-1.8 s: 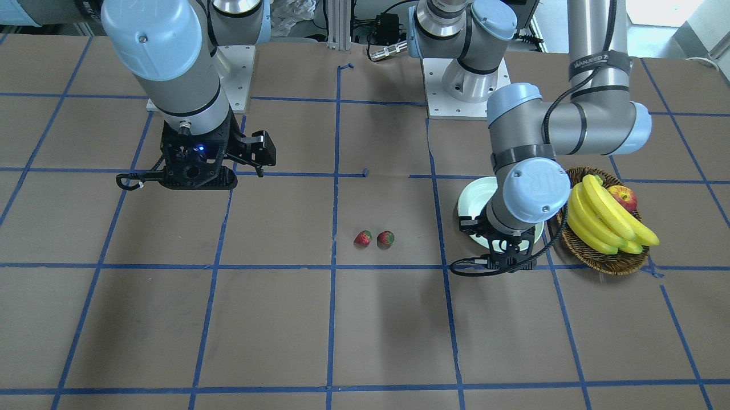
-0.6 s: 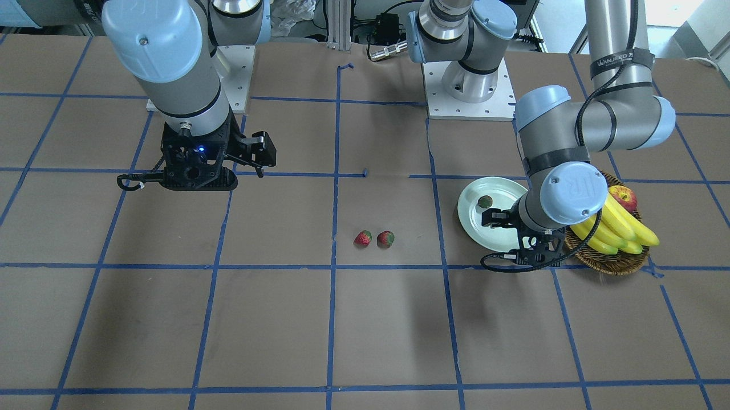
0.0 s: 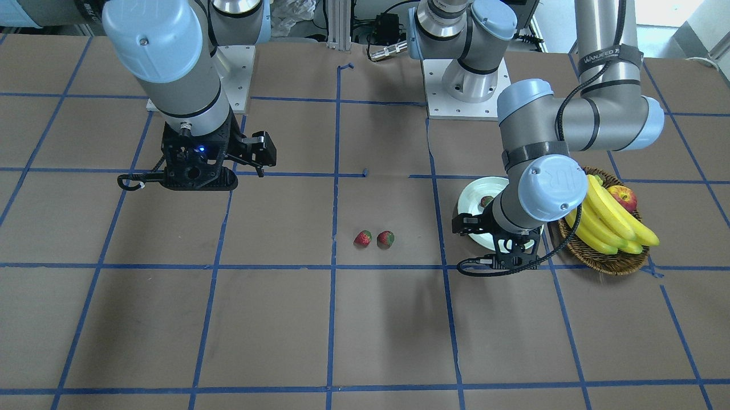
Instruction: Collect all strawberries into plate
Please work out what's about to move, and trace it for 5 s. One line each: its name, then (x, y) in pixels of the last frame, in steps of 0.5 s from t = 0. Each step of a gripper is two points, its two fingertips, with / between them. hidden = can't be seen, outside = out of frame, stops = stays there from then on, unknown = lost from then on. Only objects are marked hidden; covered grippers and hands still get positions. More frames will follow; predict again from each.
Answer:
red strawberry with green top: (386, 239) (386, 239) hidden hidden hidden (386, 239) (395, 238) (405, 238) (415, 237) hidden hidden
robot's left gripper: (506, 231)/(463, 231) (481, 228)/(439, 229) (451, 233)/(410, 235) (428, 236)/(390, 242) (414, 236)/(380, 245) (409, 231)/(376, 240) (406, 229)/(376, 236) (399, 235)/(384, 238) (422, 235)/(408, 236) (494, 223)/(479, 221) (530, 216)/(511, 213)

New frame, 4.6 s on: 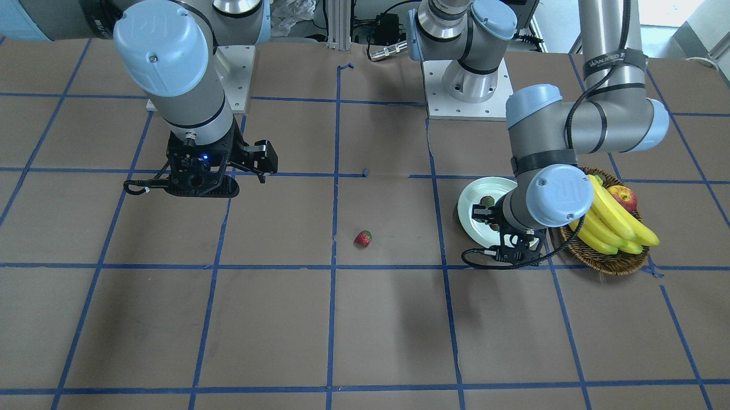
red strawberry: (363, 239) (363, 239) (363, 239) (363, 239) (363, 239) (363, 239) (363, 239) (363, 239) (363, 239) (363, 239) (398, 236)
robot's left gripper: (502, 221)/(488, 220) (531, 216)/(510, 212) (534, 218)/(493, 211) (498, 226)/(456, 220) (451, 237)/(410, 233) (412, 242)/(373, 239) (391, 241)/(355, 239) (384, 241)/(352, 239) (377, 240)/(352, 238) (371, 239)/(358, 238) (385, 240)/(371, 239)

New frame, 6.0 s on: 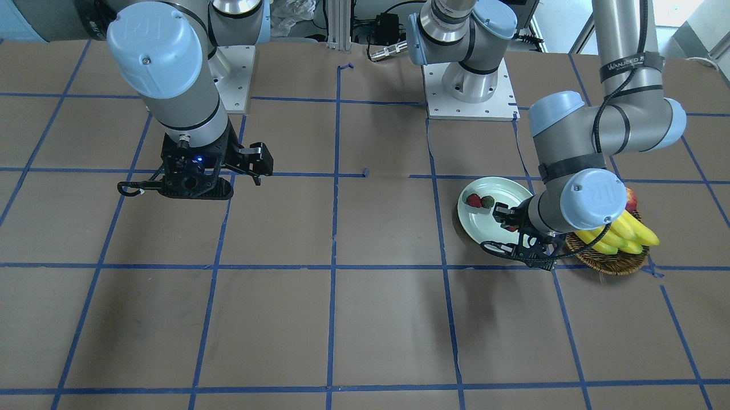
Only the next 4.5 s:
red strawberry: (512, 224) (510, 213) (508, 202) (507, 197) stops
robot's left gripper: (518, 227)/(505, 223) (529, 220)/(515, 215) (539, 223)/(500, 211) (528, 227)/(482, 220) (503, 202)/(453, 198) (503, 173)/(452, 171) (501, 166)/(451, 165) (484, 161)/(433, 157) (483, 156)/(431, 152) (479, 155)/(427, 151)
robot's right gripper: (256, 182)/(204, 181) (257, 182)/(204, 181) (257, 182)/(204, 181) (254, 182)/(201, 181) (247, 183)/(193, 181) (243, 180)/(187, 177) (244, 179)/(188, 178) (245, 181)/(188, 180) (242, 178)/(184, 176) (241, 171)/(183, 169)

